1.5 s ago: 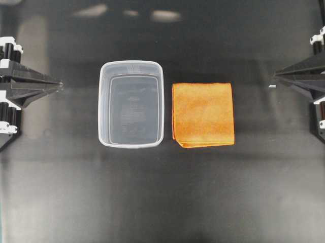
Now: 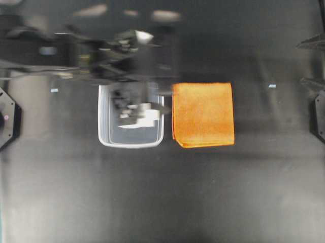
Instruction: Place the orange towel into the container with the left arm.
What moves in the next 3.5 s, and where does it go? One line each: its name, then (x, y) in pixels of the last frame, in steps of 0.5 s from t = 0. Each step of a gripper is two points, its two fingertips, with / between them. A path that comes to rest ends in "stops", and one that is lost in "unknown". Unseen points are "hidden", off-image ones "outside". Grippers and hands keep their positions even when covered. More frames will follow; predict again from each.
orange towel: (203, 115) (203, 115) (203, 115) (201, 114) (194, 109) (170, 97) (129, 96) (126, 99)
robot's left gripper: (168, 70)/(168, 111) (208, 96)/(204, 131) (207, 101)/(204, 132) (201, 111)/(199, 127) (205, 109)/(204, 114) (165, 81)/(164, 88) (128, 87)/(128, 93) (128, 90)/(127, 96)
robot's right gripper: (309, 83)/(305, 38) (319, 81)/(315, 35) (323, 83)/(317, 37) (322, 83)/(317, 37) (322, 84)/(316, 38) stops

